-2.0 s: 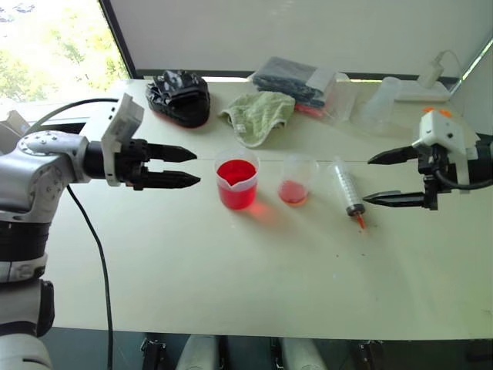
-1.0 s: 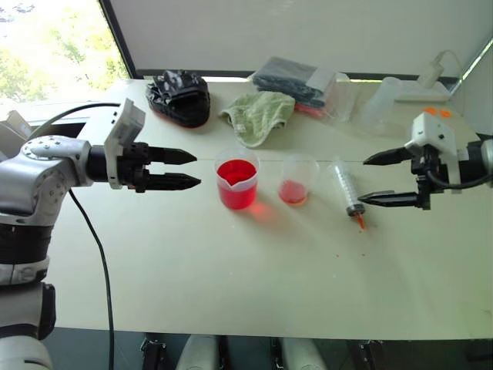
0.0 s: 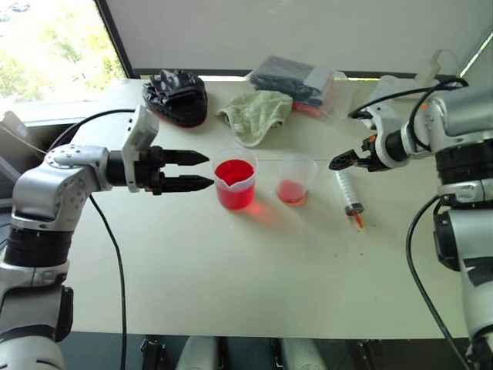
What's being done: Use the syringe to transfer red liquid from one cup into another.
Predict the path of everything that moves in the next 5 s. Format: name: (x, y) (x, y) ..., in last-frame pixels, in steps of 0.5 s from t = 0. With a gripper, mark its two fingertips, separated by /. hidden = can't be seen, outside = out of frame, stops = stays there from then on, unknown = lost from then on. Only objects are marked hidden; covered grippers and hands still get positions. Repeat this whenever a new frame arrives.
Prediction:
clear plastic syringe with orange tip: (348, 190) (348, 190) (348, 190) (347, 187) (354, 126) (267, 52) (220, 98) (215, 123) (220, 132) stops
left gripper: (210, 160)/(214, 182) (207, 161)/(213, 183) (206, 162)/(213, 185) (203, 158)/(210, 182) (206, 136)/(213, 157) (191, 102)/(198, 122) (186, 89)/(196, 109) (185, 86)/(196, 106) (188, 91)/(199, 111) (194, 99)/(205, 118) (200, 93)/(211, 111)
right gripper: (333, 160)/(329, 167) (332, 169)/(327, 177) (337, 180)/(328, 190) (343, 173)/(334, 189) (350, 123)/(340, 129) (272, 52)/(246, 62) (230, 97)/(203, 108) (226, 122)/(201, 132) (230, 130)/(206, 141) stops

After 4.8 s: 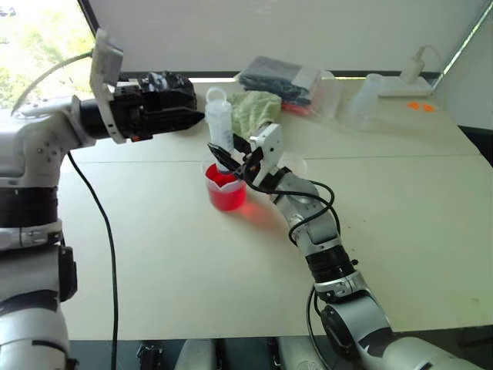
clear plastic syringe with orange tip: (220, 135) (218, 135) (220, 138) (222, 134) (224, 130) (225, 129) (226, 128) (223, 132) (217, 141) (212, 150) (225, 127)
left gripper: (194, 96)/(205, 115) (209, 89)/(220, 106) (217, 96)/(223, 99) (221, 91)/(226, 94) (225, 85)/(230, 89) (226, 81)/(231, 84) (228, 76)/(233, 80) (227, 66)/(234, 73) (227, 51)/(235, 63) (226, 36)/(236, 54) (210, 48)/(220, 65)
right gripper: (231, 133)/(207, 143) (229, 133)/(205, 145) (230, 136)/(207, 147) (233, 133)/(209, 143) (235, 130)/(211, 141) (235, 132)/(211, 142) (236, 134)/(212, 142) (233, 138)/(209, 147) (227, 146)/(204, 155) (222, 153)/(200, 163) (235, 134)/(210, 143)

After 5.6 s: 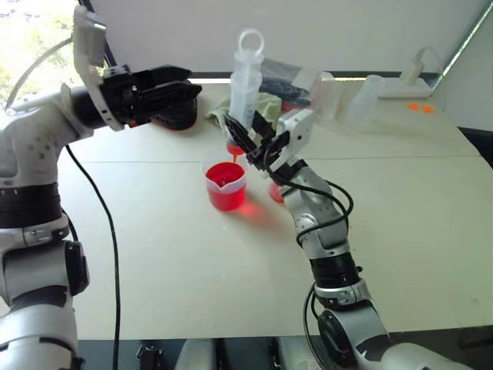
clear plastic syringe with orange tip: (243, 96) (300, 76) (311, 88) (306, 101) (301, 115) (299, 118) (297, 120) (296, 123) (297, 125) (321, 118) (325, 111)
left gripper: (192, 72)/(203, 89) (213, 71)/(222, 86) (241, 72)/(250, 87) (272, 70)/(281, 84) (303, 67)/(312, 81) (318, 64)/(326, 77) (316, 68)/(321, 74) (313, 80)/(318, 83) (313, 88)/(317, 91) (311, 94)/(317, 105) (296, 73)/(307, 91)
right gripper: (252, 109)/(224, 114) (308, 90)/(277, 96) (320, 100)/(289, 104) (315, 112)/(286, 117) (311, 124)/(283, 129) (308, 127)/(282, 133) (306, 128)/(279, 133) (305, 130)/(278, 135) (306, 131)/(279, 136) (330, 123)/(301, 127) (334, 116)/(303, 120)

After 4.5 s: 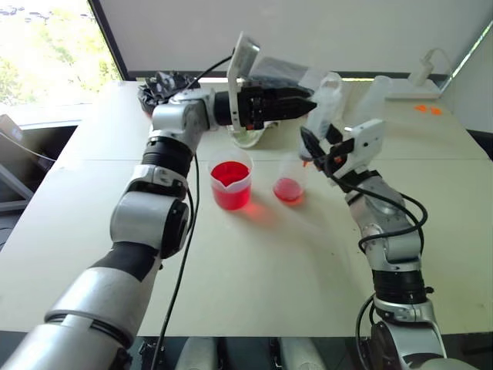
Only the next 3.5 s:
clear plastic syringe with orange tip: (321, 118) (325, 111) (317, 116) (329, 142) (342, 167) (352, 187) stops
left gripper: (311, 94)/(317, 105) (296, 73)/(307, 91) (255, 67)/(266, 86) (236, 95)/(249, 114) (218, 122)/(232, 142) (203, 143)/(218, 163) (196, 152)/(209, 173) (189, 161)/(200, 182)
right gripper: (330, 123)/(301, 127) (334, 116)/(303, 120) (325, 122)/(297, 124) (336, 140)/(312, 147) (346, 158)/(327, 169) (354, 173)/(339, 187) (357, 168)/(340, 185) (361, 164)/(342, 182)

